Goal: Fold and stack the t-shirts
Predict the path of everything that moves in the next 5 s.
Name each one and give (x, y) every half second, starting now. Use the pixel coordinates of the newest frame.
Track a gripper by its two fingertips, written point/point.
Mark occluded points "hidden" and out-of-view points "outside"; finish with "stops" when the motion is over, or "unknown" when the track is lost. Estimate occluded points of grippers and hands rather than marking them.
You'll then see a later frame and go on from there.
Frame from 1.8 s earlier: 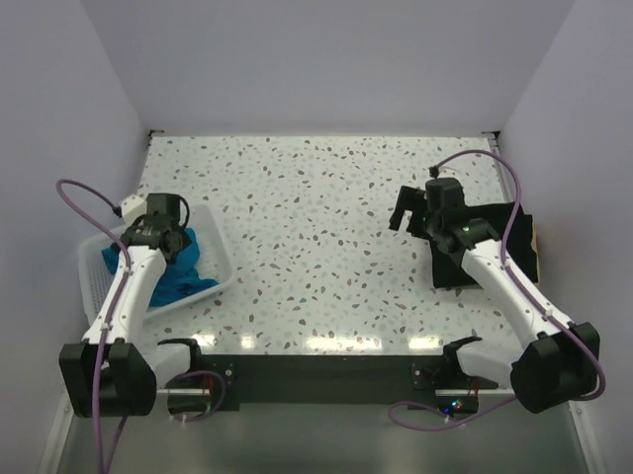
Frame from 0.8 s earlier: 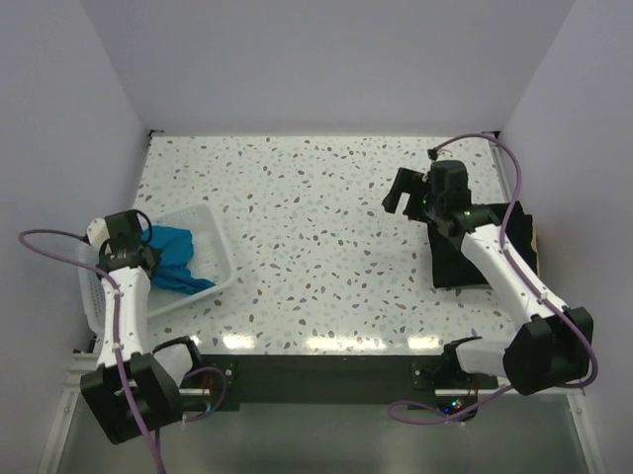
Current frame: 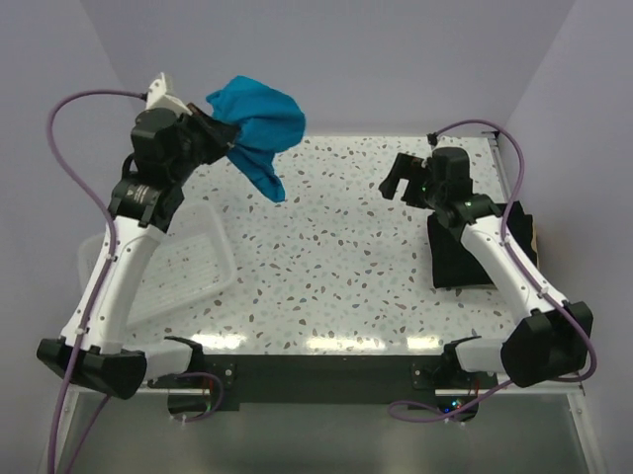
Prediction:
teal t-shirt: (257, 128) (318, 220) (318, 221) (318, 221) (318, 221) (318, 221) (318, 221) (315, 213) (321, 150) (325, 131) (334, 158)
robot's left gripper: (234, 128)/(235, 127) (240, 229)/(268, 219) (253, 245)/(279, 238) (249, 220)/(273, 215) (253, 218)/(269, 215) (266, 211)/(268, 210) (267, 212)/(267, 212) (250, 189)/(250, 189) (199, 111)/(199, 111) (154, 80)/(154, 80) (197, 100)/(197, 100)
robot's right gripper: (381, 186)/(412, 193) (385, 204)/(417, 210) (321, 211)/(349, 207) (316, 198)/(343, 195) (322, 182)/(350, 180) (323, 183)/(349, 181) (331, 181)/(345, 180) (359, 176)/(359, 176) (445, 74)/(445, 74) (483, 51)/(483, 51) (453, 35)/(453, 35)

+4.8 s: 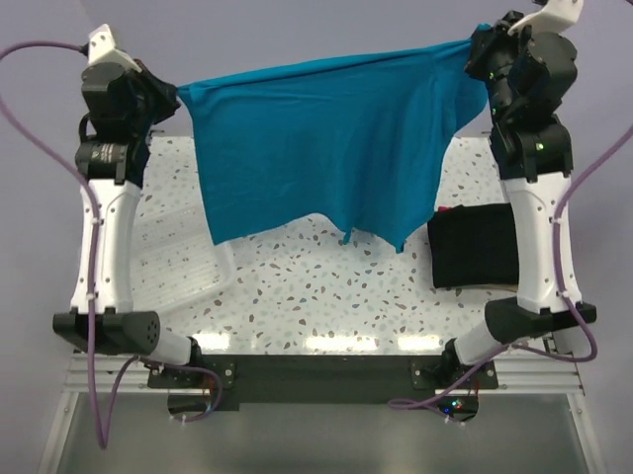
teal t-shirt: (325, 141) (351, 191) (351, 196) (351, 198) (351, 199) (351, 199) (350, 198) (347, 196) (343, 195) stops
robot's left gripper: (172, 87)/(172, 87) (215, 144)/(232, 133) (254, 169)/(272, 163) (236, 207)/(253, 203) (240, 218)/(253, 215) (249, 217)/(249, 217) (233, 198)/(233, 198) (234, 196)/(234, 196) (218, 190)/(218, 190) stops
robot's right gripper: (481, 32)/(481, 32) (408, 111)/(438, 116) (397, 114)/(430, 120) (382, 169)/(413, 177) (386, 183)/(417, 192) (383, 208)/(413, 215) (387, 258)/(411, 261) (391, 271)/(402, 272) (404, 248)/(405, 249) (390, 267)/(407, 269) (377, 271)/(401, 271)

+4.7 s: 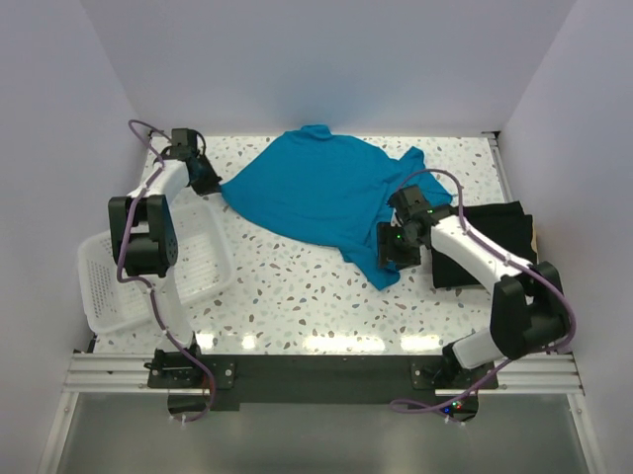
robot's left gripper: (220, 189)/(220, 189) (220, 190)/(220, 190) (219, 189)/(219, 189) (217, 172)/(217, 172) (229, 174)/(229, 174) (228, 183)/(228, 183) (228, 187)/(228, 187) (229, 190)/(229, 190) stops
robot's right gripper: (378, 267)/(396, 268) (382, 267)/(400, 267) (392, 250)/(392, 250) (397, 232)/(408, 233) (378, 252)/(396, 250) (380, 295)/(389, 295) (373, 285)/(379, 285) (377, 255)/(378, 255) (381, 253)/(399, 254) (378, 286)/(391, 287) (377, 291)/(378, 291)

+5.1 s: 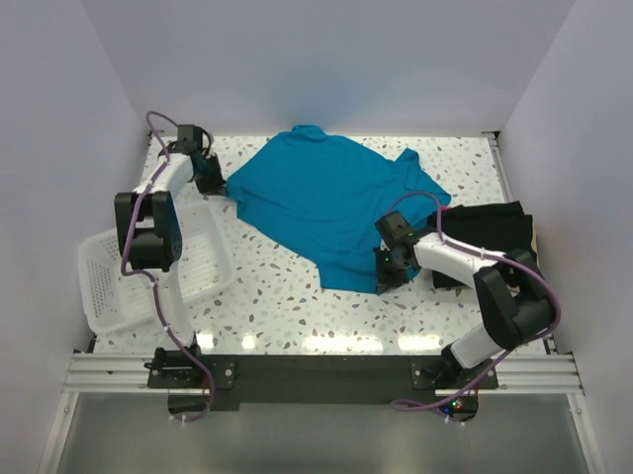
teal t-shirt: (340, 205) (344, 186) (367, 135) (372, 120) (335, 182) (354, 112) (373, 135) (346, 188) (324, 230) stops
robot's left gripper: (227, 194)/(227, 194) (226, 150)/(226, 150) (208, 81)/(208, 81) (167, 24)/(167, 24) (211, 65)/(211, 65) (188, 48)/(188, 48) (150, 51)/(150, 51) (220, 99)/(221, 98) (236, 154)/(253, 142) (247, 188)/(266, 178) (243, 206)/(263, 196)
robot's right gripper: (378, 291)/(378, 291) (398, 176)/(398, 176) (458, 79)/(458, 79) (572, 24)/(572, 24) (468, 53)/(468, 53) (520, 26)/(520, 26) (601, 6)/(601, 6) (469, 40)/(469, 40) (400, 135)/(430, 135) (381, 155)/(411, 158) (360, 213)/(387, 217)

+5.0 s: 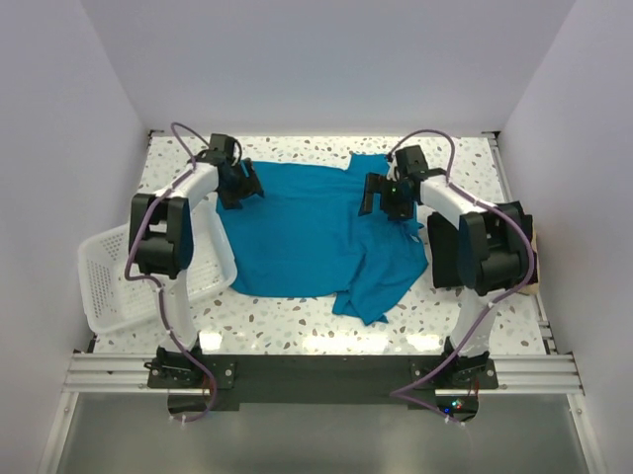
teal t-shirt: (322, 233) (326, 228) (334, 215) (334, 215) (334, 214) (338, 204) (344, 195) stops
robot's left gripper: (243, 206)/(263, 196) (248, 193)/(268, 184) (265, 168)/(283, 160) (263, 172)/(282, 164) (250, 193)/(271, 183) (253, 176)/(272, 166) (268, 160)/(285, 151) (234, 170)/(255, 161) (224, 192)/(236, 189) (227, 207)/(237, 204) (233, 205)/(234, 205)
robot's right gripper: (360, 214)/(388, 218) (369, 209)/(397, 215) (386, 185)/(414, 192) (377, 176)/(405, 181) (348, 211)/(376, 214) (356, 203)/(383, 211) (369, 184)/(395, 195) (369, 185)/(395, 195) (369, 185)/(395, 195) (369, 185)/(395, 195) (367, 195)/(394, 202)

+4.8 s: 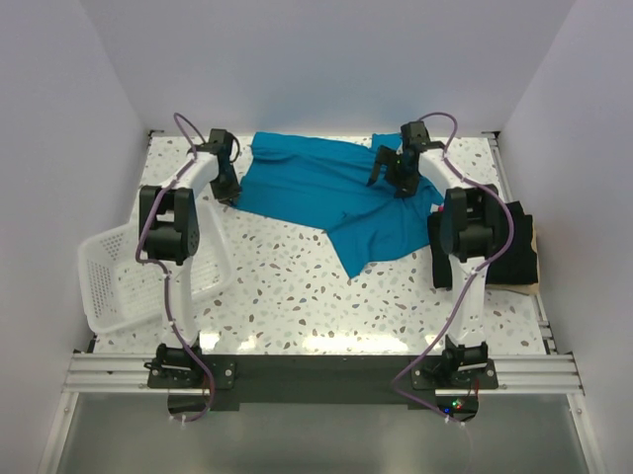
teal t-shirt: (345, 194) (345, 194) (345, 194) (344, 195) (344, 195) (342, 200) (336, 207) (333, 207) (335, 200) (336, 192) (338, 190)
robot's left gripper: (232, 205)/(235, 205) (233, 204)/(233, 204) (231, 204)/(231, 204) (229, 204)/(229, 204) (228, 203)/(229, 203) (224, 184)/(224, 184) (212, 203)/(213, 203) (218, 199)/(219, 199) (227, 179)/(227, 179) (232, 173)/(232, 173) (229, 165)/(230, 164)
robot's right gripper: (369, 185)/(395, 195) (344, 233)/(371, 230) (343, 277)/(361, 273) (338, 283)/(352, 280) (344, 280)/(344, 280) (356, 287)/(356, 287) (369, 300)/(369, 300) (381, 268)/(381, 268) (395, 217)/(395, 217) (410, 192)/(410, 192) (422, 185)/(422, 185)

